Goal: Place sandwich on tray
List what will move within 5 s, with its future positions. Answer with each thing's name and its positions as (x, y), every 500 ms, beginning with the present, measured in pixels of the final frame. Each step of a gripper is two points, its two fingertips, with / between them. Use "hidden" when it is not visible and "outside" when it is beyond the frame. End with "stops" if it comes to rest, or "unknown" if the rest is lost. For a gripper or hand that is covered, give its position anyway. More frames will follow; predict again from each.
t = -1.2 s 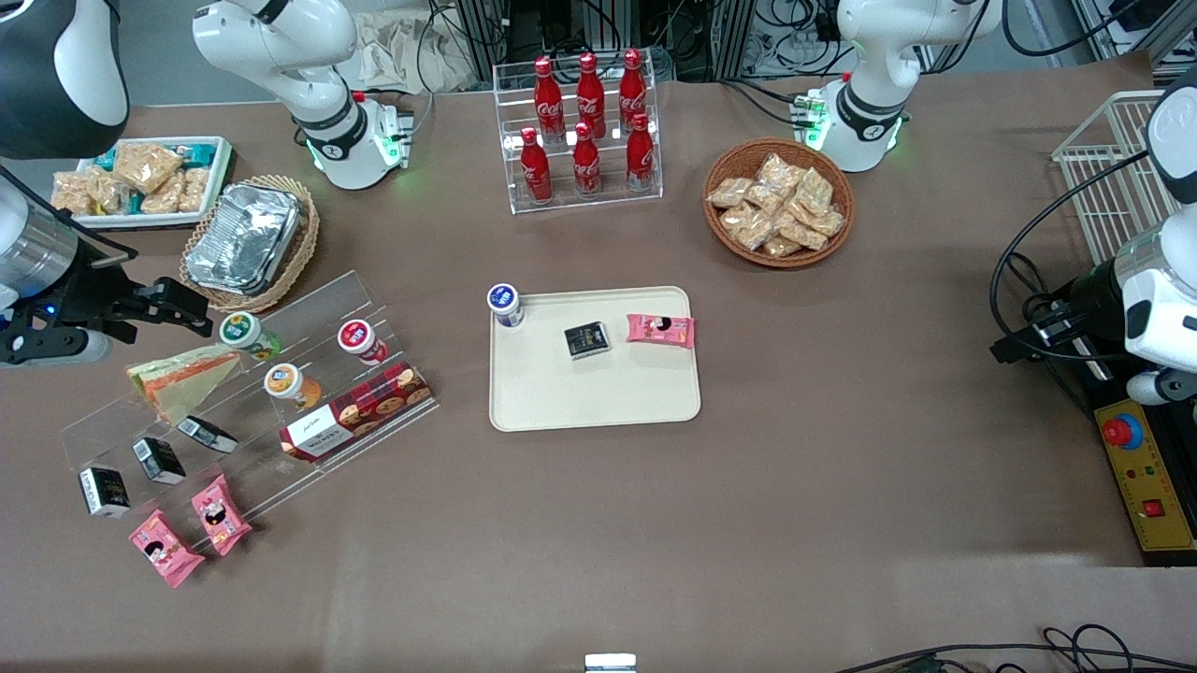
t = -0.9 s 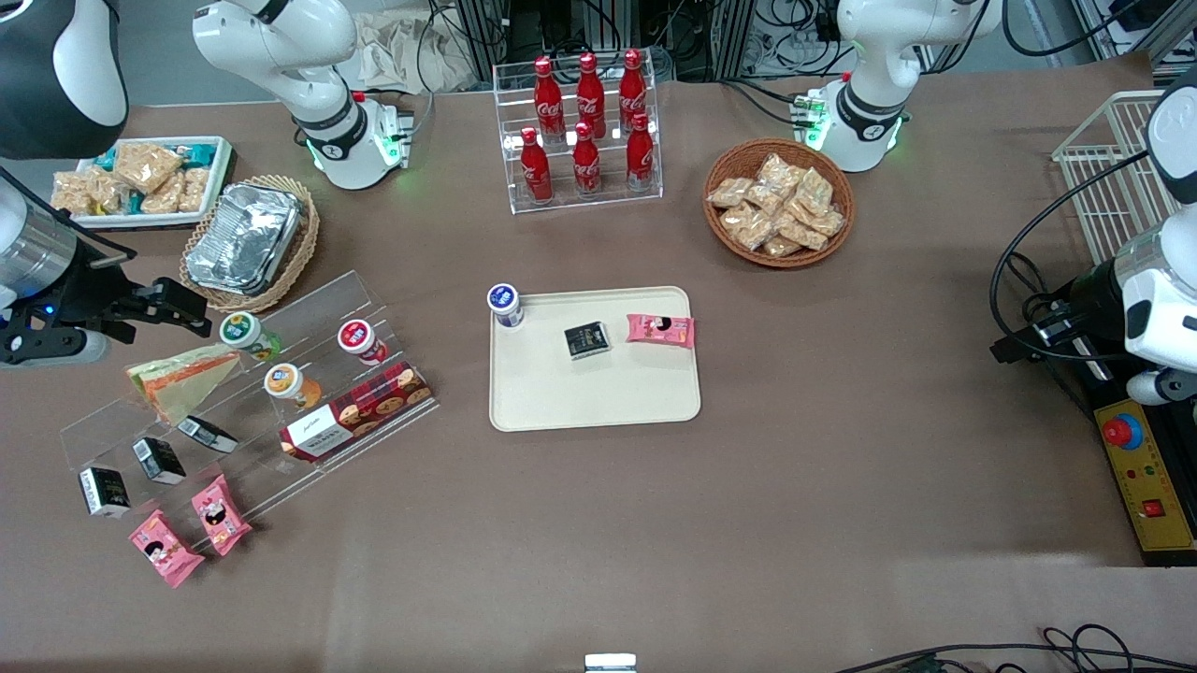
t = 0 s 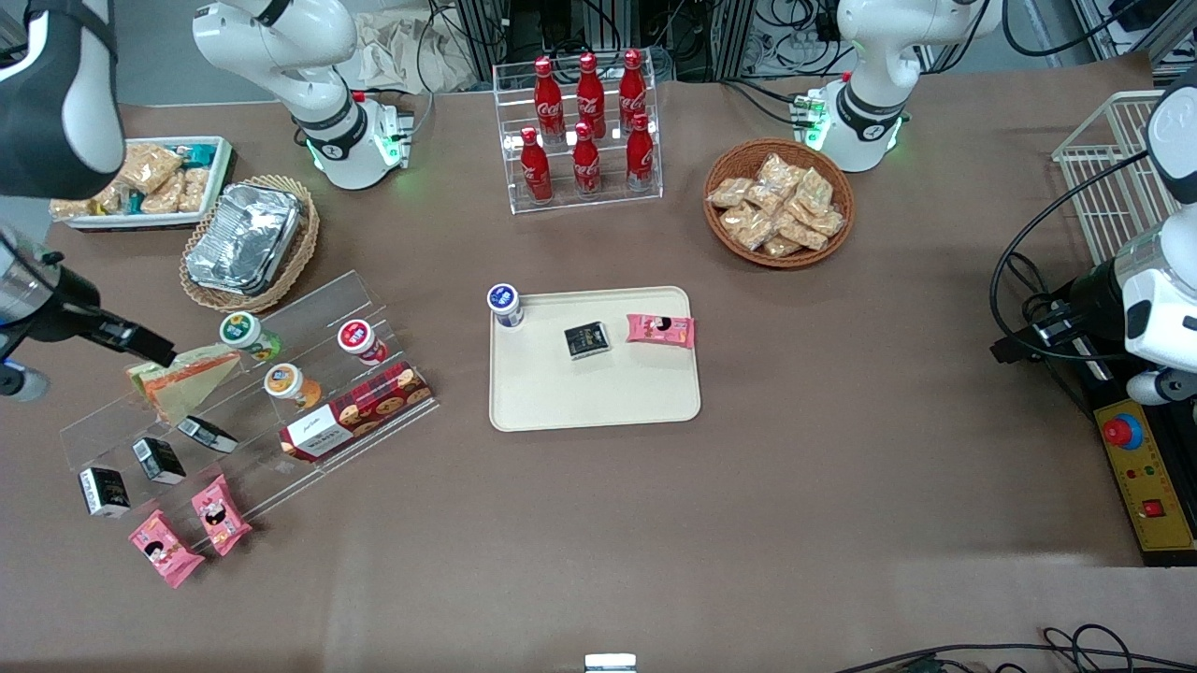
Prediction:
wrapped triangular sandwich: (181, 381) (181, 381) (181, 381) (181, 381) (182, 381) (182, 379) (162, 368) (162, 342) (239, 313) (429, 304) (578, 351)
gripper: (110, 337)/(171, 360) (66, 351)/(112, 384) (92, 374)/(132, 409) (129, 374)/(166, 406) (147, 373)/(182, 404) (159, 382)/(174, 392) (140, 382)/(150, 387) (103, 348)/(114, 353) (212, 324)/(222, 330) (406, 311)/(415, 320) (556, 350)/(561, 360)

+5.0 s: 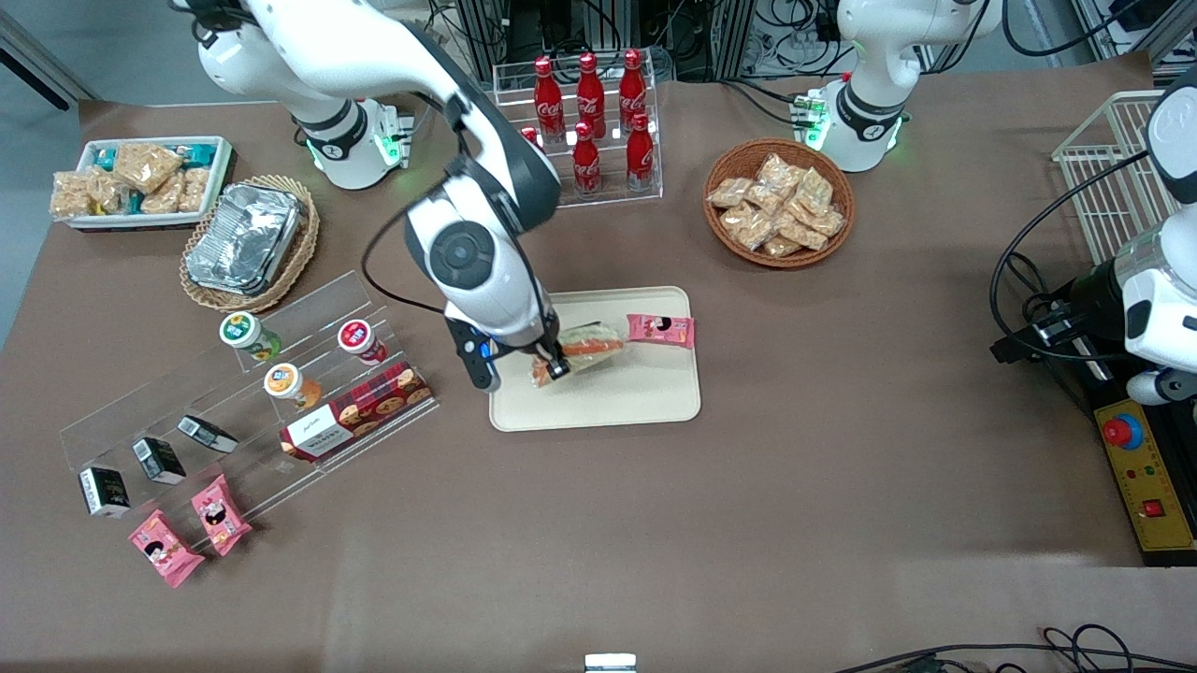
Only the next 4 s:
wrapped triangular sandwich: (578, 351) (571, 390) (577, 405) stops
gripper: (556, 350)/(561, 360) (552, 385)/(555, 394) (562, 402)/(563, 412) (564, 403)/(571, 424) (564, 377)/(585, 420) (552, 352)/(586, 390) (507, 331)/(559, 355) (406, 326)/(471, 335) (246, 364)/(318, 354)

